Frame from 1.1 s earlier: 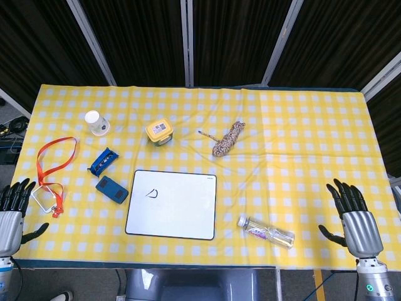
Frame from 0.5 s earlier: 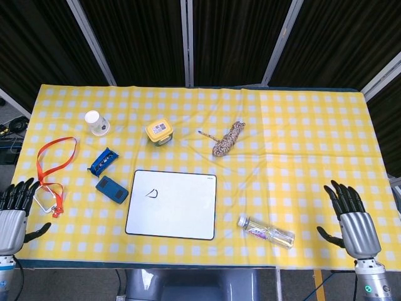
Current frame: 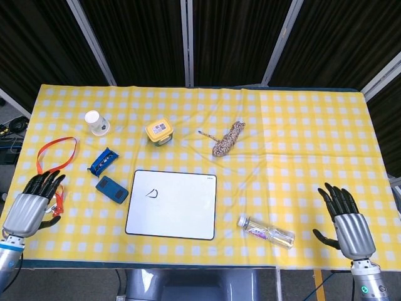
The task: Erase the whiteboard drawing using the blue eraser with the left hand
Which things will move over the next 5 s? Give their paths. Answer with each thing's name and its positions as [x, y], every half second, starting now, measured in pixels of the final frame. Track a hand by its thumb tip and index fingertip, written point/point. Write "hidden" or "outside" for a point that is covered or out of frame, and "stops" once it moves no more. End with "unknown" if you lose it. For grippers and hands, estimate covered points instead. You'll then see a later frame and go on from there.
blue eraser: [112, 189] [112, 189] [112, 189] [112, 189] [115, 187] [129, 185] [150, 193] [166, 202] [160, 194] [155, 191] [171, 198]
left robot hand: [60, 217]/[65, 176] [82, 201]/[96, 174] [99, 199]/[115, 176] [111, 199]/[125, 179] [117, 196]/[127, 179] [130, 194]/[139, 177] [150, 202]/[159, 186] [166, 211]/[176, 195] [161, 204]/[170, 187] [156, 200]/[165, 184] [171, 207]/[181, 191]
right robot hand: [313, 230]/[318, 189] [316, 228]/[322, 187] [317, 227]/[325, 186] stops

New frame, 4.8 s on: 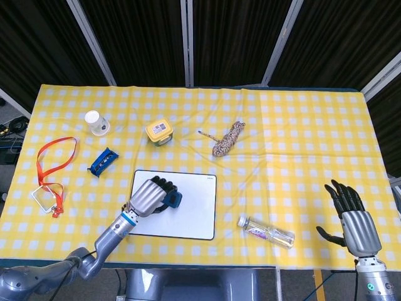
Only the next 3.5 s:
blue eraser: [167, 196] [177, 201] [160, 189] [172, 200] [171, 201] [145, 193] [124, 183] [105, 189]
left robot hand: [167, 205]/[177, 189] [177, 209]/[187, 194] [160, 199]/[170, 182] [173, 209]/[182, 192] [171, 210]/[181, 194] [146, 202]/[155, 186] [126, 194]/[133, 176] [106, 199]/[115, 181]

